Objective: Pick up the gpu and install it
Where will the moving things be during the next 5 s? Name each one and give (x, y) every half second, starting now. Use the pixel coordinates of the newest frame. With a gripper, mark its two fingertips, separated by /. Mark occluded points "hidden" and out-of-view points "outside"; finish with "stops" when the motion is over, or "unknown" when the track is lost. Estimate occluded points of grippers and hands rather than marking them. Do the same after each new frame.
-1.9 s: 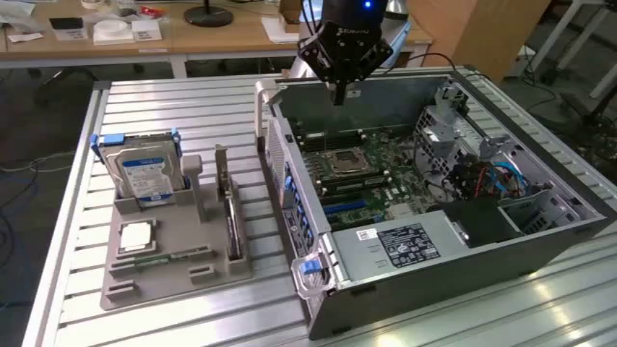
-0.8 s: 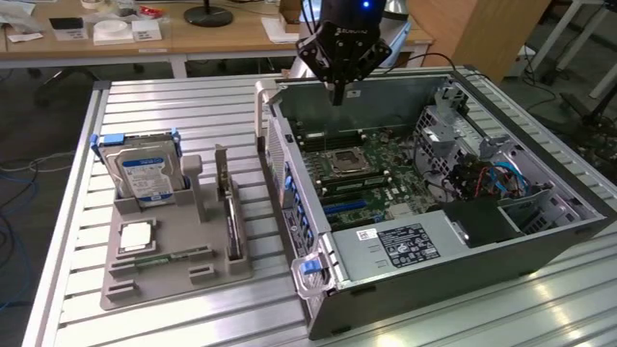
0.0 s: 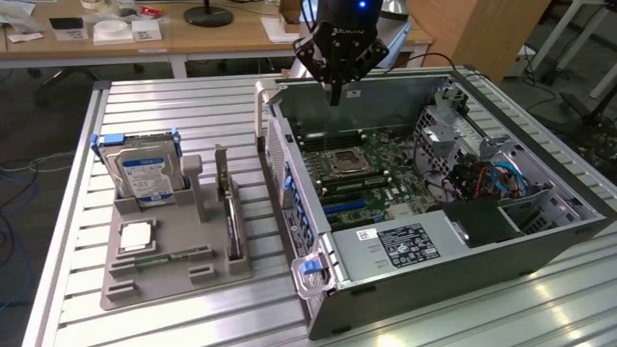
gripper: (331, 102)/(331, 102) (329, 102)/(328, 102) (327, 102)/(327, 103) (326, 103)/(325, 103) (324, 103)/(324, 103) (322, 103)/(321, 103) (320, 103)/(319, 103) (317, 103)/(317, 103) (315, 104)/(314, 104) (312, 104)/(311, 104) (309, 104)/(308, 104)

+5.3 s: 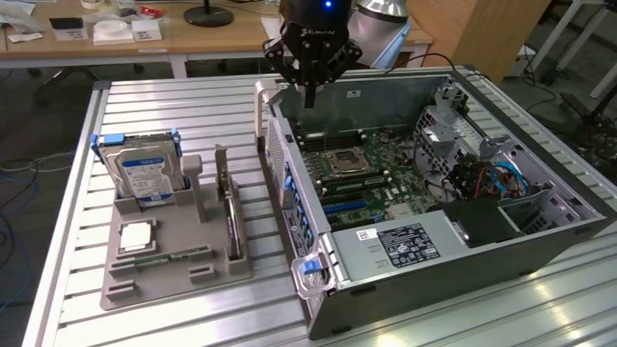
gripper: (307, 104)/(307, 105) (304, 105)/(304, 105) (301, 105)/(301, 105) (299, 105)/(298, 105) (296, 106)/(296, 106) (294, 106)/(293, 106) (291, 106)/(291, 106) (288, 106)/(288, 106) (285, 106)/(285, 107) (282, 107)/(282, 107) (279, 107)/(279, 107)

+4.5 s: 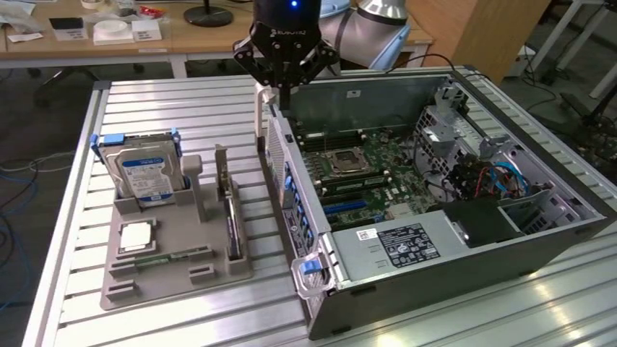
gripper: (282, 107)/(282, 107) (279, 107)/(279, 107) (276, 107)/(276, 107) (273, 107)/(273, 107) (271, 108)/(270, 108) (268, 108)/(268, 108) (267, 108)/(267, 108) (263, 108)/(263, 108) (257, 109)/(257, 109) stops

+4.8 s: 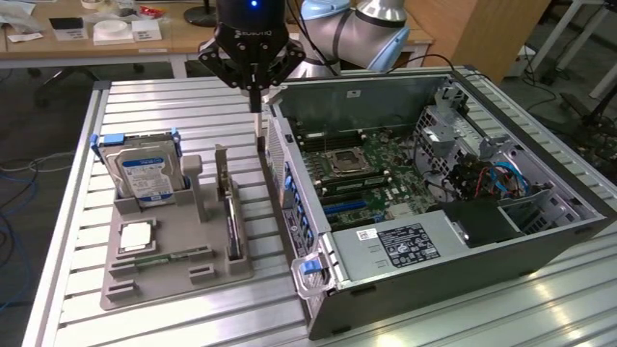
gripper: (255, 109)/(255, 109) (254, 109)/(253, 109) (251, 110)/(250, 110) (246, 110)/(246, 110) (241, 111)/(240, 111) (235, 112)/(235, 112) (231, 112)/(231, 112) (230, 112)/(230, 112) (230, 112)/(230, 112) (228, 112)/(228, 112) (225, 113)/(224, 113)

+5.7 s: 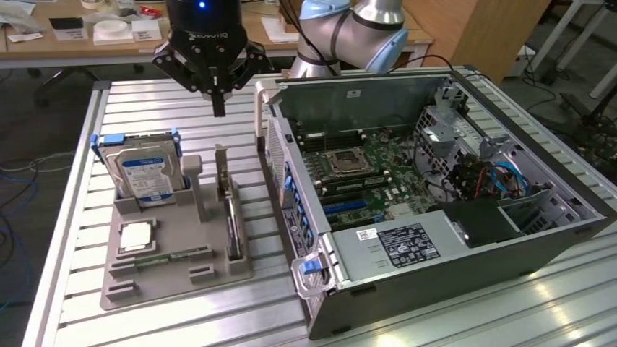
gripper: (220, 113)/(220, 113) (217, 114)/(216, 114) (216, 114)/(216, 114) (217, 117)/(216, 117) (217, 119)/(217, 120) (218, 123)/(217, 123) (219, 128)/(218, 128) (219, 130)/(218, 130) (219, 130)/(218, 130) (219, 133)/(219, 133) (219, 137)/(219, 137)

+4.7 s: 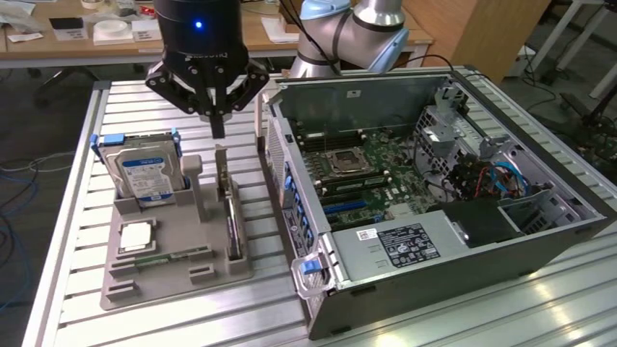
gripper: (219, 135)/(219, 135) (219, 138)/(219, 138) (218, 139)/(217, 139) (217, 141)/(216, 141) (217, 143)/(216, 143) (217, 143)/(216, 143) (217, 143)/(216, 143) (218, 143)/(216, 143) (227, 142)/(206, 144) (232, 141)/(201, 144) (232, 143)/(201, 145)

